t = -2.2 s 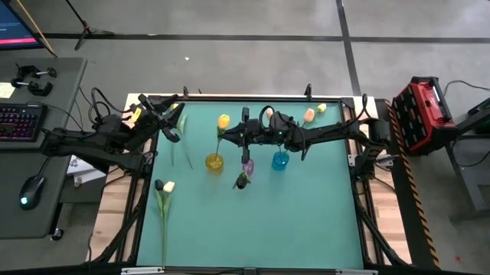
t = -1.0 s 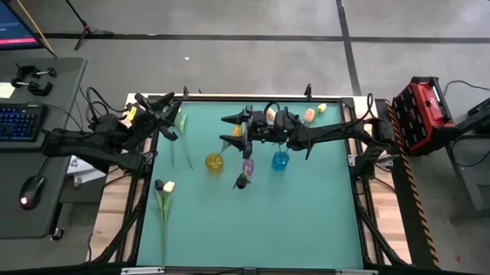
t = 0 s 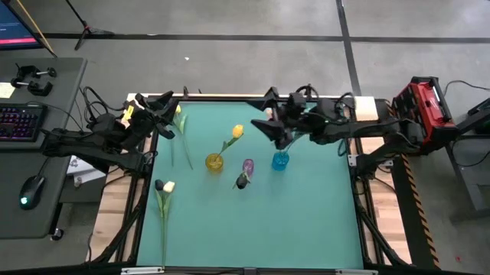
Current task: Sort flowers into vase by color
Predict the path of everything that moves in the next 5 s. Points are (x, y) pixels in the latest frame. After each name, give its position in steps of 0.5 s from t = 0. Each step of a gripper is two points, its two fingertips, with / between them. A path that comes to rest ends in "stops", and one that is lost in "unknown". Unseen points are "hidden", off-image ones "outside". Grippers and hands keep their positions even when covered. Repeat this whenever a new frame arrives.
yellow tulip: (182, 130) (182, 130) (182, 130) (182, 130) (185, 125) (188, 121) (192, 119) (197, 117) (203, 116) (205, 121) (209, 129)
robot's left gripper: (173, 92)/(178, 98) (183, 92)/(187, 97) (191, 95)/(197, 96) (178, 125)/(185, 124) (177, 128)/(184, 126) (182, 129)/(185, 128) (196, 96)/(196, 96) (210, 108)/(210, 108) (208, 119)/(208, 119) (213, 129)/(213, 129) (208, 124)/(211, 132)
robot's right gripper: (251, 119)/(247, 101) (271, 112)/(270, 93) (275, 108)/(279, 93) (274, 111)/(279, 96) (274, 111)/(279, 97) (274, 112)/(278, 99) (274, 112)/(278, 99) (274, 111)/(279, 97) stops

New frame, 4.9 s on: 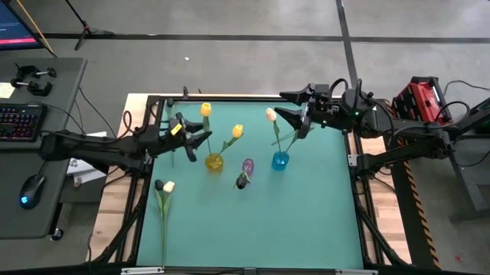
yellow tulip: (302, 125) (302, 125) (302, 125) (302, 125) (302, 125) (302, 125) (302, 121) (299, 103) (282, 88) (253, 89) (218, 109)
robot's left gripper: (209, 125)/(212, 132) (204, 116)/(209, 128) (186, 90)/(193, 102) (188, 92)/(195, 101) (190, 95)/(194, 103) (186, 95)/(189, 103) (176, 91)/(177, 99) (173, 88)/(177, 96) stops
robot's right gripper: (275, 108)/(279, 95) (275, 107)/(279, 94) (311, 65)/(322, 64) (311, 84)/(322, 91) (304, 111)/(317, 116) (305, 117)/(317, 122) (306, 123)/(312, 125) (304, 97)/(304, 97) (292, 50)/(292, 50) (254, 88)/(254, 88) (210, 107)/(210, 107)

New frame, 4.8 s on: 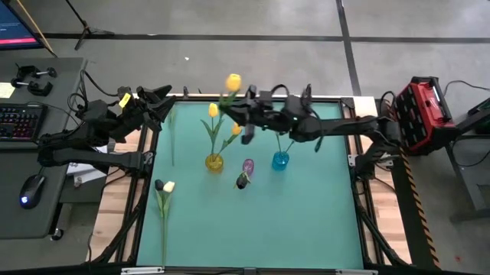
yellow tulip: (226, 104) (205, 117) (204, 125) (204, 128) (204, 131) (198, 141) (205, 141) (196, 140) (189, 138) stops
robot's left gripper: (172, 87)/(176, 96) (172, 87)/(176, 95) (172, 87)/(176, 96) (172, 87)/(176, 96) (172, 87)/(176, 96) (172, 87)/(176, 96) (172, 87)/(176, 96) (170, 85)/(175, 93) (171, 86)/(176, 94) (179, 99)/(185, 104) (171, 91)/(184, 91)
robot's right gripper: (221, 104)/(221, 104) (202, 116)/(202, 116) (201, 125)/(201, 125) (200, 128)/(200, 128) (200, 130)/(201, 128) (195, 134)/(202, 119) (205, 139)/(210, 123) (206, 135)/(210, 118) (210, 109)/(217, 92) (242, 78)/(251, 62) (255, 82)/(264, 68)

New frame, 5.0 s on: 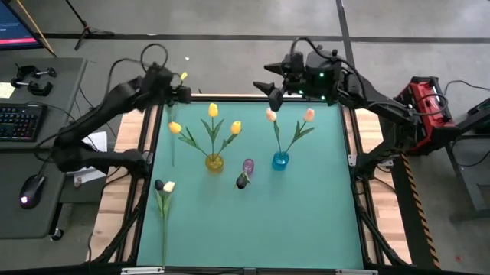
black tulip: (171, 126) (171, 126) (171, 126) (171, 126) (182, 125) (191, 112) (179, 67) (190, 62) (217, 84) (253, 107) (253, 115)
robot's left gripper: (171, 91)/(184, 91) (165, 106)/(178, 104) (166, 112)/(179, 110) (167, 116)/(179, 115) (179, 118)/(181, 117) (189, 105)/(189, 105) (170, 50)/(170, 50) (189, 61)/(189, 61) (221, 83)/(221, 83) (255, 105)/(255, 105) (255, 113)/(255, 113)
robot's right gripper: (255, 82)/(264, 68) (259, 93)/(269, 80) (260, 95)/(269, 82) (260, 96)/(270, 82) (261, 97)/(270, 83) (261, 97)/(270, 83) (260, 96)/(270, 83) (270, 86)/(280, 73) (278, 85)/(287, 71) (278, 94)/(286, 80) (277, 102)/(284, 86)

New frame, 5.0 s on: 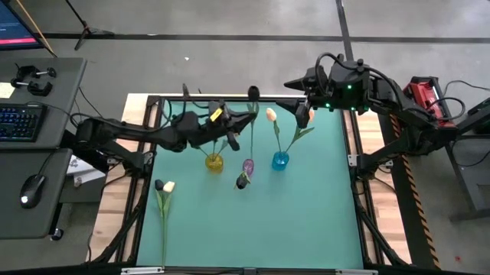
yellow tulip: (229, 141) (233, 144) (234, 143) (235, 145) (236, 149) (237, 150) (237, 150) (232, 143) stops
black tulip: (253, 115) (252, 124) (251, 123) (253, 125) (255, 133) stops
robot's left gripper: (255, 113)/(255, 113) (253, 120)/(253, 120) (254, 118)/(254, 118) (256, 123)/(256, 123) (257, 129)/(257, 129) (257, 132)/(258, 135) (252, 127)/(257, 136) (238, 113)/(243, 125) (216, 119)/(218, 132) (175, 193)/(182, 199) (163, 210)/(173, 212)

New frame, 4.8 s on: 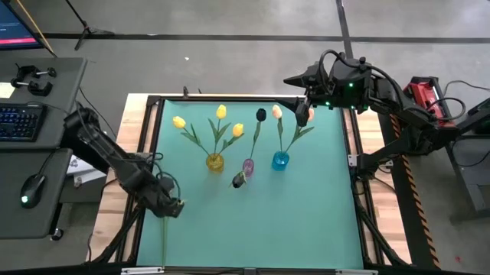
pale pink tulip: (166, 214) (171, 213) (175, 212) (180, 210) (186, 201) (192, 192) (201, 172) (217, 130) (259, 118) (282, 124) (288, 130)
robot's left gripper: (161, 209)/(172, 212) (162, 210)/(172, 212) (167, 210)/(177, 212) (178, 202)/(187, 204) (179, 201)/(187, 203) (189, 196)/(189, 196) (197, 178)/(197, 178) (223, 135)/(223, 135) (261, 116)/(261, 116) (288, 130)/(288, 130) (288, 130)/(288, 130)
robot's right gripper: (276, 99)/(283, 83) (276, 99)/(283, 83) (276, 99)/(283, 83) (276, 99)/(283, 83) (277, 101)/(284, 84) (278, 104)/(285, 87) (278, 102)/(284, 85) (279, 93)/(286, 76) (279, 89)/(286, 71) (293, 81)/(299, 61) (295, 82)/(301, 62)

